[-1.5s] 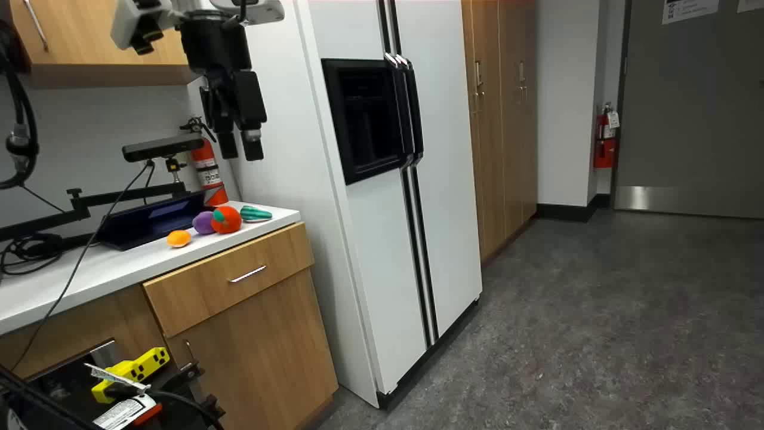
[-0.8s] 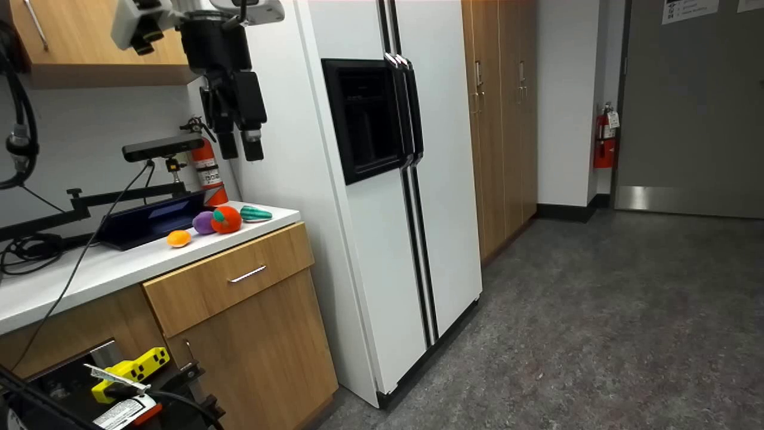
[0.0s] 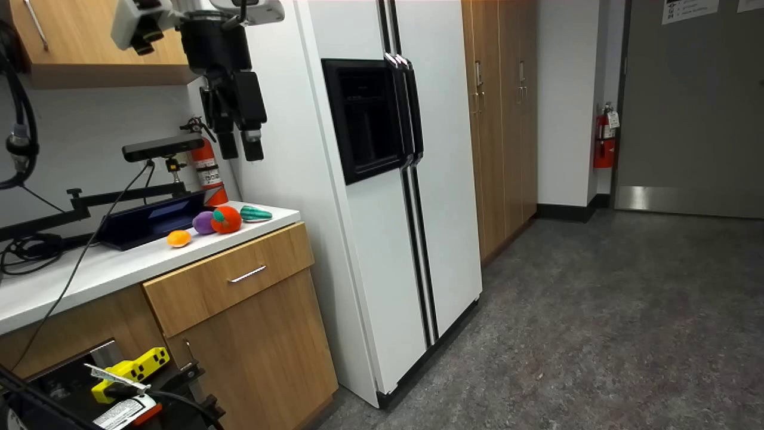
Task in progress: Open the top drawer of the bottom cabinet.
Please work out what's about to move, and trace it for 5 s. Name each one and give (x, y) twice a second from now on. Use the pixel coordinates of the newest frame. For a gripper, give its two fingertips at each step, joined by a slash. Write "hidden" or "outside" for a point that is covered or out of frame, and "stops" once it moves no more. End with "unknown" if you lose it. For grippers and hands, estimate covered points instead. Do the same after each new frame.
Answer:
gripper: (254, 159)/(232, 159) (254, 159)/(232, 159) (273, 147)/(248, 149) (299, 146)/(272, 148) (303, 184)/(276, 182) (301, 215)/(273, 211) (304, 225)/(275, 221) (307, 253)/(278, 242) (287, 246)/(260, 234) (289, 250)/(262, 237) (285, 271)/(258, 257)

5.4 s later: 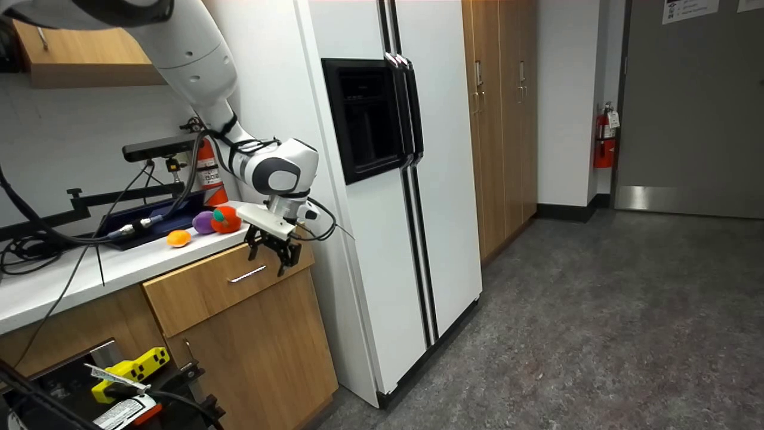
wooden drawer with metal handle: (232, 277) (232, 277) (232, 277) (232, 278) (240, 284) (246, 288) (248, 290) (250, 291) (251, 291) (247, 289) (243, 286)
gripper: (280, 275)/(253, 261) (274, 279)/(249, 264) (275, 287)/(251, 271) (276, 289)/(252, 273) (291, 296)/(267, 280) (304, 298)/(279, 281) (309, 285)/(284, 269) (317, 282)/(289, 269) (317, 283)/(288, 270) (318, 258)/(289, 250) (303, 222)/(275, 217)

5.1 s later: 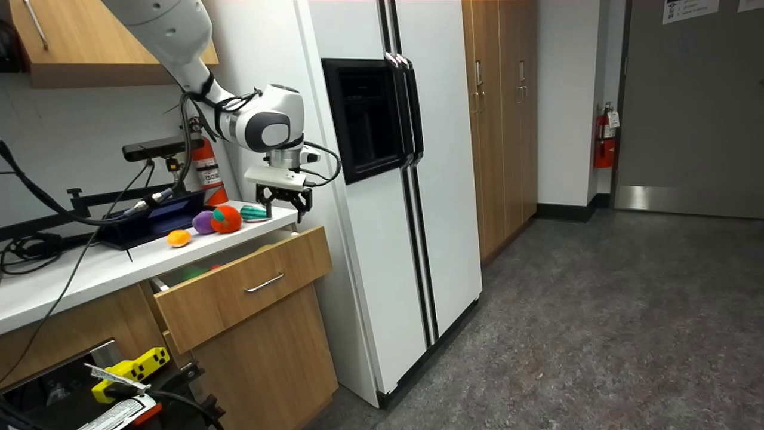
wooden drawer with metal handle: (242, 285) (242, 285) (244, 286) (252, 292) (264, 301) (274, 308) (279, 312) stops
green plush pear: (195, 277) (195, 277) (196, 278) (204, 282) (216, 289) (226, 295) (231, 298) stops
peach-colored toy fruit: (216, 274) (216, 274) (217, 274) (226, 279) (239, 286) (251, 293) (256, 297) stops
pale yellow toy fruit: (266, 251) (266, 251) (268, 252) (278, 255) (295, 262) (310, 267) (318, 269) stops
gripper: (300, 222)/(272, 217) (272, 234)/(260, 233) (271, 251)/(271, 251) (283, 257)/(283, 257) (309, 272)/(309, 272) (321, 281)/(320, 281) (325, 283)/(324, 283) (327, 281)/(327, 281) (330, 275)/(330, 275) (322, 265)/(322, 265) (319, 263)/(311, 264)

